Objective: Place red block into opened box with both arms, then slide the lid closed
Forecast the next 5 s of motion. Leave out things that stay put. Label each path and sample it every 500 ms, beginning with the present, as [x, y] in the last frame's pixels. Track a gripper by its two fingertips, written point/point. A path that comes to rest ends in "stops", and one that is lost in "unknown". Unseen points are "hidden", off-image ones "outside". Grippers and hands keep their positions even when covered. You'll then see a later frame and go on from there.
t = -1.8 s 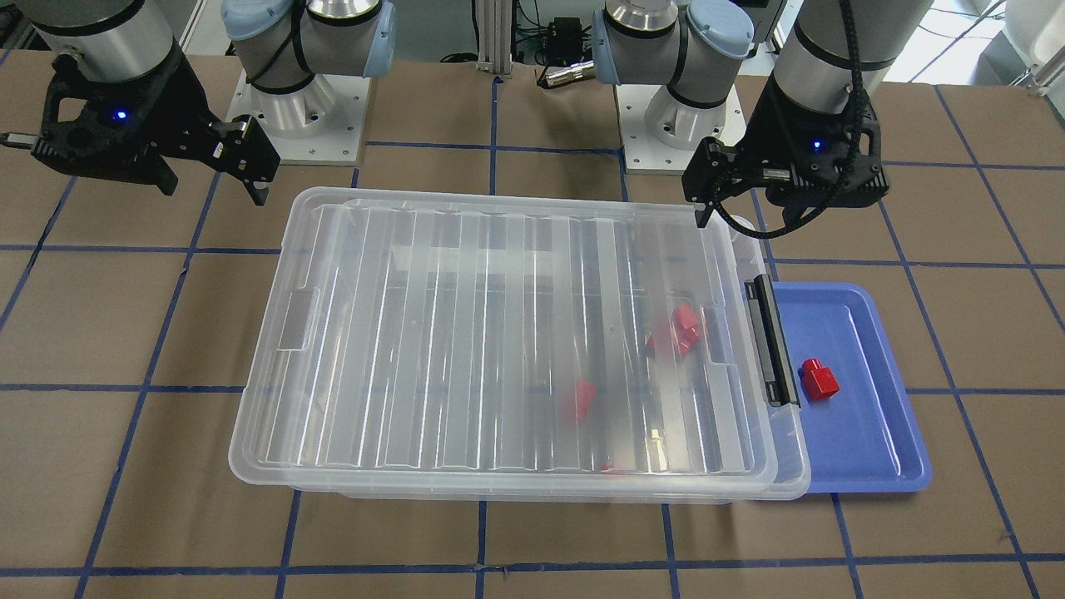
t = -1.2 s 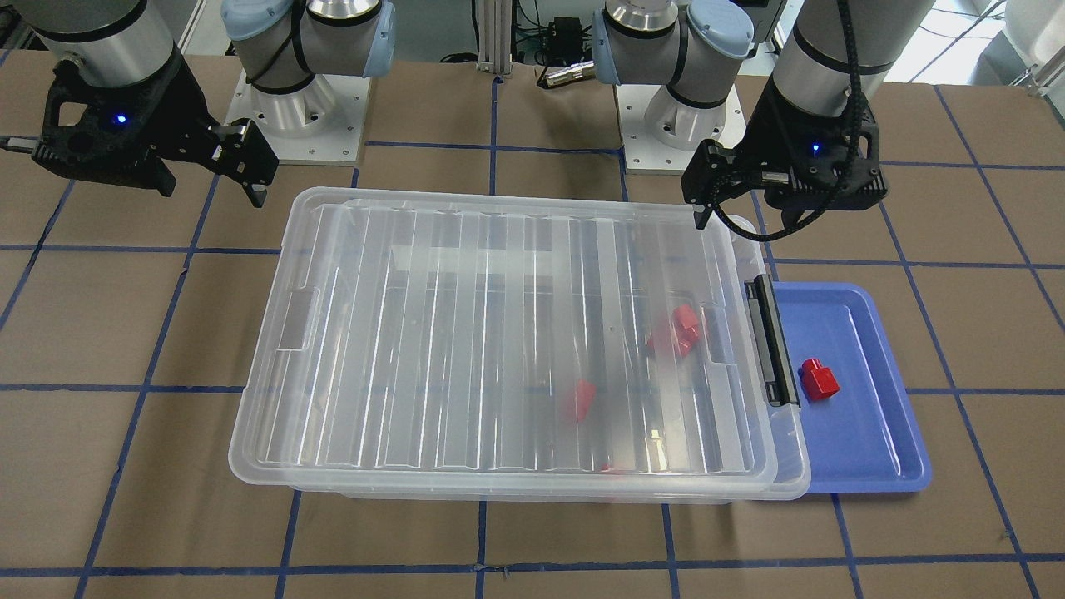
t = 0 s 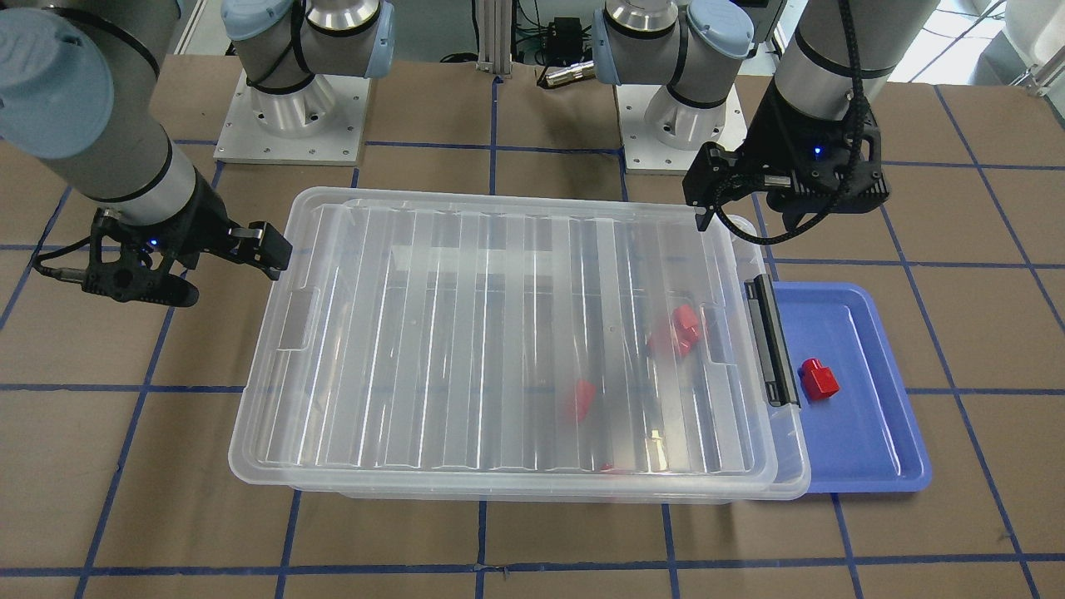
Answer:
clear plastic lid: [506, 339] [506, 339] [502, 339] [490, 339] [478, 338] [438, 337] [394, 335] [359, 334] [344, 333] [333, 333] [330, 333]
robot's left gripper: [781, 226]/[702, 226] [781, 226]/[702, 226] [782, 227]/[702, 227] [788, 224]/[709, 225] [795, 213]/[717, 216] [795, 215]/[717, 218] [795, 217]/[717, 220] [793, 220]/[716, 223] [825, 237]/[749, 241] [928, 305]/[860, 302] [905, 347]/[848, 346]
robot's right gripper: [275, 269]/[199, 258] [281, 311]/[208, 301] [283, 324]/[210, 315] [279, 326]/[206, 318] [250, 326]/[174, 321] [197, 326]/[119, 321] [150, 321]/[69, 318] [137, 321]/[55, 318] [127, 320]/[43, 317] [106, 317]/[22, 313] [92, 312]/[5, 307]

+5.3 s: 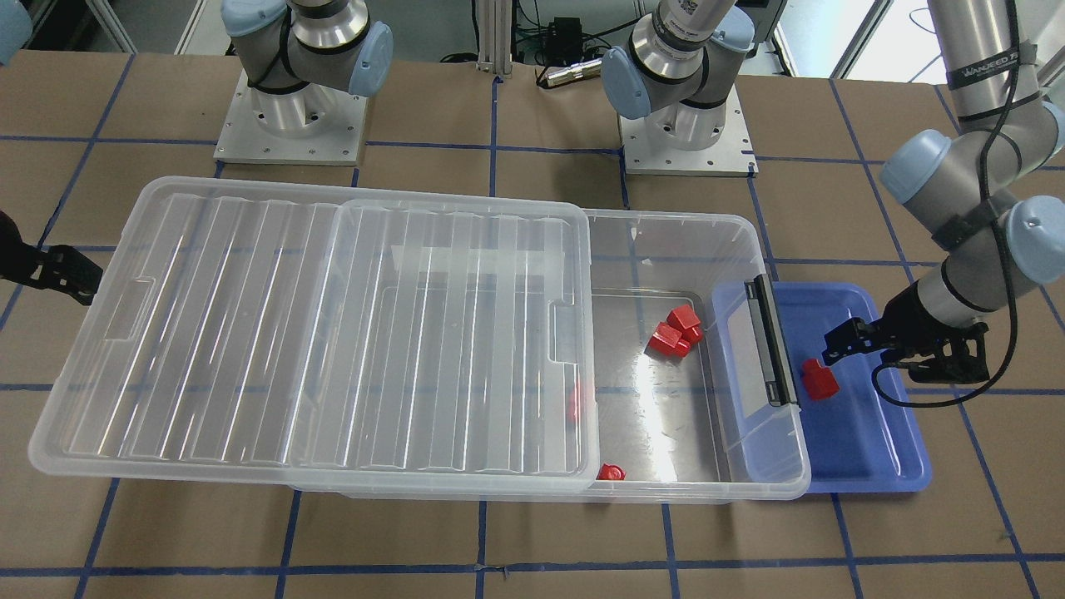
red block: [817, 379] [819, 380] [820, 381] [836, 370] [856, 356] [875, 343] [805, 348] [735, 353] [696, 360] [686, 371] [675, 397]
robot's left gripper: [882, 360]/[828, 359] [864, 376]/[814, 377] [850, 382]/[804, 385] [837, 384]/[810, 386] [852, 373]/[833, 374] [880, 349]/[857, 350] [783, 350]/[758, 350] [721, 353]/[696, 353] [700, 373]/[677, 372] [695, 377]/[672, 376] [721, 373]/[663, 372]
robot's right gripper: [86, 298]/outside [107, 260]/[19, 253] [115, 251]/[27, 244] [117, 254]/[29, 248] [112, 264]/[23, 258] [112, 266]/[24, 259] [117, 267]/[31, 260] stops

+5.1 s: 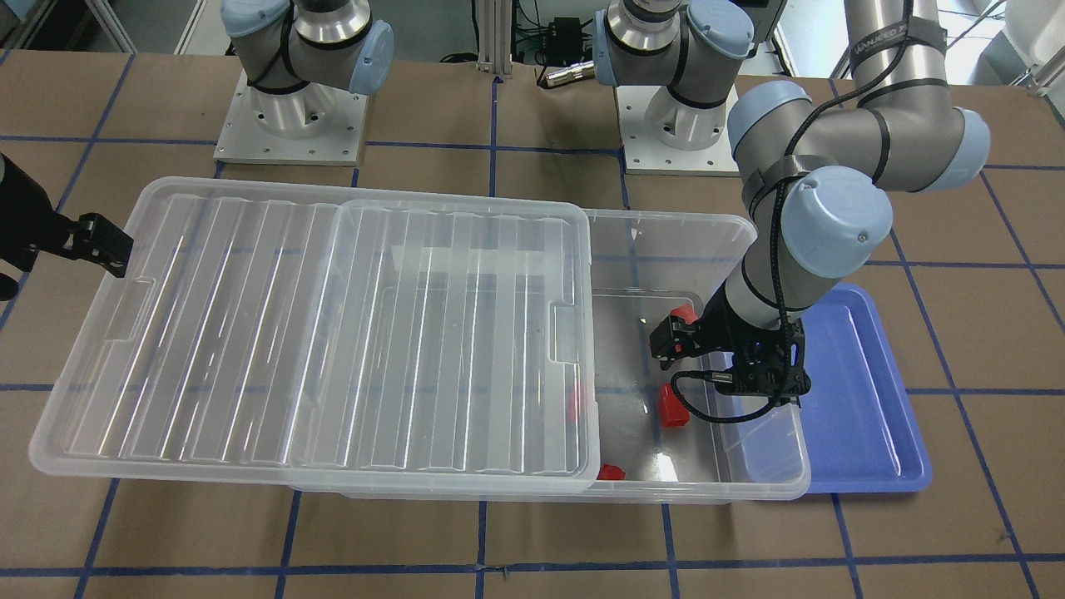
clear plastic lid: [328, 333] [328, 333] [328, 333] [328, 333] [354, 335] [382, 337] [410, 339] [447, 339] [486, 339] [513, 339] [521, 339]
robot's left gripper: [729, 367]/[664, 365] [756, 326]/[684, 324] [764, 273]/[686, 269] [758, 249]/[676, 244] [757, 248]/[675, 243] [755, 253]/[673, 248] [755, 249]/[673, 244] stops
robot's right gripper: [119, 269]/[33, 263] [114, 271]/[27, 265] [72, 288]/outside [68, 296]/outside [82, 307]/[4, 297] [110, 314]/[30, 306] [169, 321]/[91, 312] [220, 326]/[145, 316] [248, 325]/[174, 316] [268, 323]/[193, 314] [246, 290]/[168, 273]

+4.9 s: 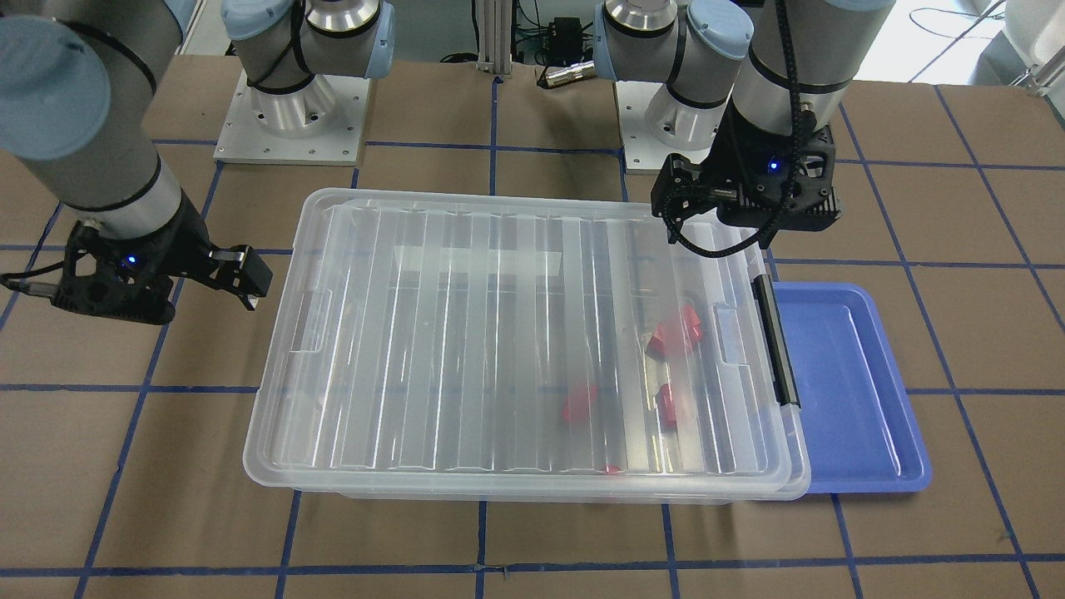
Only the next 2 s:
robot's right gripper: [254, 304]/[175, 293] [257, 256]/[180, 235] [275, 234]/[197, 216] [276, 229]/[198, 212] [278, 215]/[199, 201]

